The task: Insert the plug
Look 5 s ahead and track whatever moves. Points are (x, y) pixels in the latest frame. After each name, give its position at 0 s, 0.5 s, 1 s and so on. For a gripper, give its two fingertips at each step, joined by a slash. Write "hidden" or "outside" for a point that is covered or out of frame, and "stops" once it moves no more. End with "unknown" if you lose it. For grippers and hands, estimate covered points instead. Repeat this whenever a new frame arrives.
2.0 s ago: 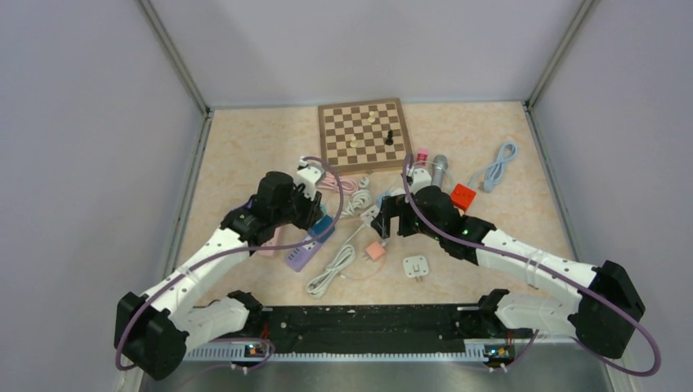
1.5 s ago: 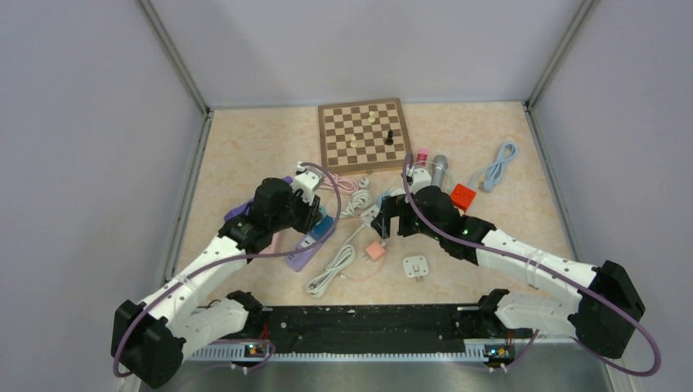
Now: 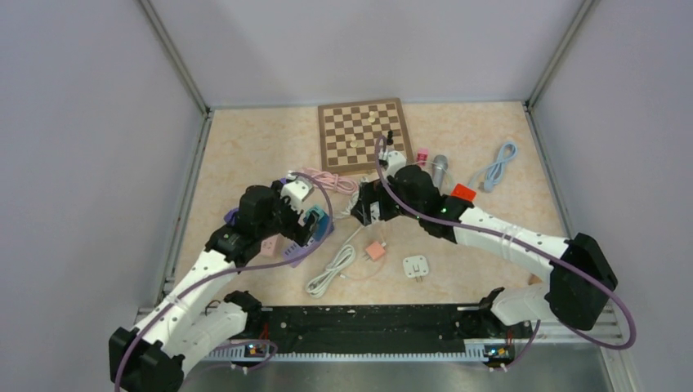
robot's left gripper: (293, 206)/(317, 226) (240, 173)/(277, 179) (213, 172)/(253, 169) (217, 173)/(256, 170) (218, 176)/(257, 173) (217, 177)/(256, 175) (207, 181)/(247, 175) (199, 184)/(238, 175) (210, 181)/(248, 173) (256, 184)/(288, 184) (264, 185)/(295, 185)
robot's right gripper: (351, 211)/(377, 200) (304, 207)/(329, 189) (311, 221)/(327, 205) (313, 218)/(320, 211) (310, 220)/(318, 211) (312, 222)/(320, 213) (314, 225)/(322, 216) (319, 239)/(339, 221) (329, 209)/(354, 192) (399, 253)/(429, 248) (402, 267)/(431, 263)

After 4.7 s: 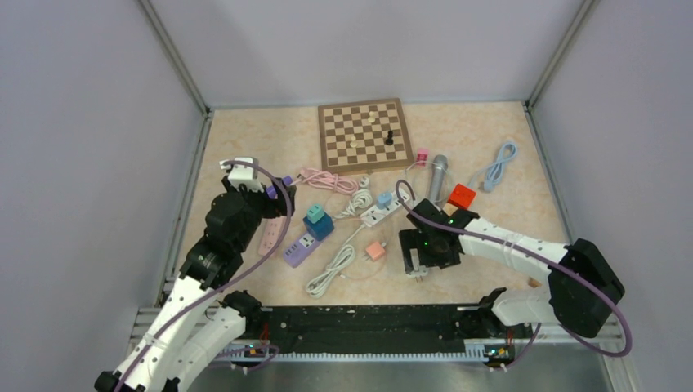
white square plug adapter: (416, 266) (418, 266) (385, 226) (356, 207) hidden hidden (348, 195) (341, 198) (333, 201) (330, 205) (329, 207)
robot's left gripper: (262, 185)/(294, 186) (262, 184)/(293, 185) (279, 179)/(308, 179) (330, 185)/(348, 185) (343, 198)/(354, 196) (346, 204)/(351, 203) (348, 204)/(350, 203) (343, 198)/(345, 198) (342, 200)/(343, 202) (341, 205)/(342, 208) (340, 204)/(343, 209)
robot's right gripper: (408, 269)/(439, 266) (408, 265)/(426, 262) (382, 229)/(399, 222) (349, 210)/(361, 193) (342, 207)/(351, 187) (331, 208)/(339, 187) (335, 216)/(350, 182) (351, 189)/(359, 172) (338, 195)/(340, 186) (334, 193)/(334, 189) (329, 194)/(329, 193)

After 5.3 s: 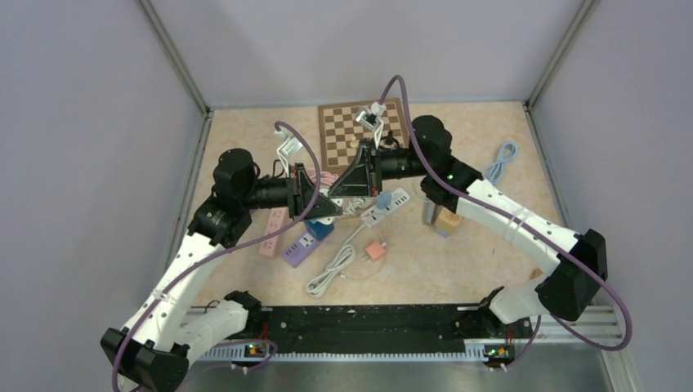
white square plug adapter: (328, 208) (324, 210) hidden hidden hidden hidden hidden (269, 209) stops
robot's left gripper: (341, 207)/(342, 209) (337, 205)/(339, 207) (300, 183)/(305, 183) (259, 178)/(265, 177) (270, 204)/(275, 204) (268, 211)/(273, 211) stops
robot's right gripper: (328, 193)/(328, 192) (326, 195)/(330, 183) (340, 168)/(357, 156) (353, 176)/(374, 168) (359, 180)/(380, 172) (358, 181)/(380, 174) (358, 183)/(380, 176) (358, 183)/(380, 177) (359, 182)/(381, 177) (360, 187)/(382, 182) (362, 189)/(384, 185)

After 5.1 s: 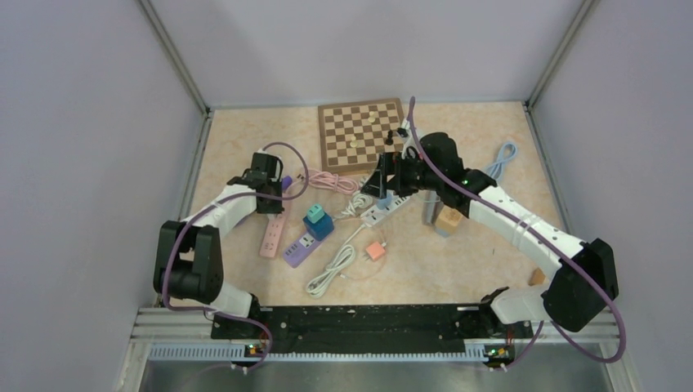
robot's left gripper: (274, 212)/(279, 212) (275, 212)/(280, 212) (273, 212)/(284, 212) (273, 208)/(281, 208) (272, 210)/(278, 210) (271, 210)/(276, 211) (273, 210)/(278, 211) (274, 211)/(279, 212) (273, 211)/(279, 211) (265, 188)/(289, 188) (264, 206)/(284, 207)

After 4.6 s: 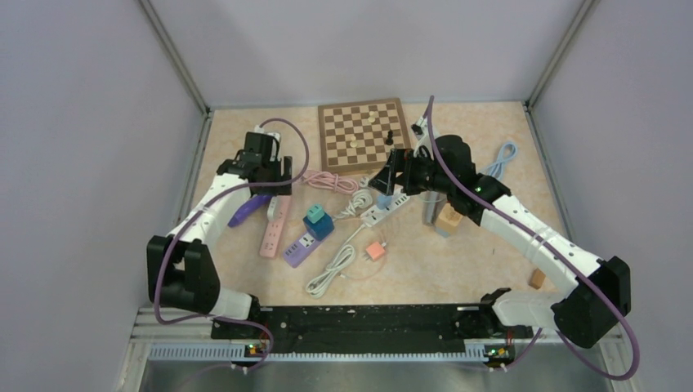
salmon pink charger plug: (375, 251) (375, 251) (375, 251) (375, 251) (375, 251) (375, 251) (375, 251) (375, 251) (374, 248) (373, 221) (374, 211)
thin pink charger cable: (368, 258) (368, 258) (368, 258) (368, 258) (368, 258) (368, 258) (368, 258) (368, 258) (369, 255) (375, 232) (376, 222)
robot's left gripper: (264, 191)/(288, 191) (266, 210)/(282, 210) (271, 214)/(275, 214) (271, 214)/(276, 214) (257, 203)/(288, 204) (256, 165)/(288, 166) (276, 154)/(304, 158) (285, 155)/(310, 160) (284, 152)/(310, 158) (299, 159)/(318, 166) (356, 162)/(368, 173)
robot's right gripper: (370, 182)/(394, 179) (370, 182)/(394, 180) (371, 183)/(394, 181) (371, 184)/(395, 182) (374, 183)/(400, 181) (402, 190)/(430, 197) (406, 205)/(425, 211) (384, 224)/(400, 224) (387, 222)/(388, 221) (384, 188)/(384, 188) (382, 180)/(382, 180)

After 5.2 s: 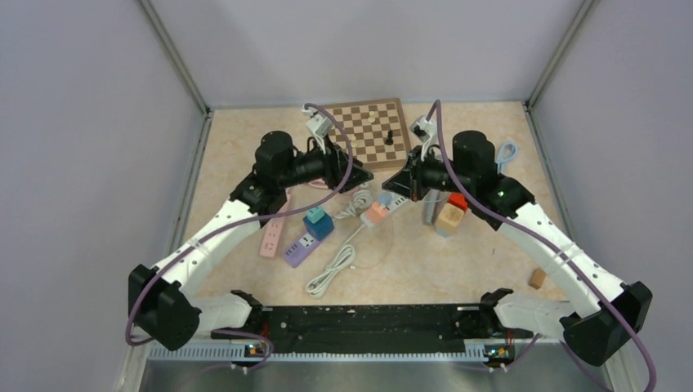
salmon pink charger plug: (375, 213) (378, 214) (380, 214) (389, 205) hidden (388, 192) hidden (462, 195) hidden (467, 196) (465, 195)
thin pink charger cable: (375, 223) (373, 223) (370, 221) (370, 217) (371, 210) (372, 208) (385, 200) (400, 207) stops
robot's left gripper: (362, 164)/(373, 174) (371, 163)/(377, 184) (386, 174)/(387, 178) (387, 170)/(387, 170) (387, 160)/(387, 160) (385, 155)/(385, 157) (371, 145)/(390, 174) (359, 151)/(380, 179) stops
robot's right gripper: (383, 185)/(383, 184) (382, 188)/(383, 187) (382, 190)/(382, 189) (381, 193)/(394, 180) (375, 200)/(391, 184) (380, 195)/(386, 190) (425, 176)/(433, 176) (465, 186)/(472, 190) stops

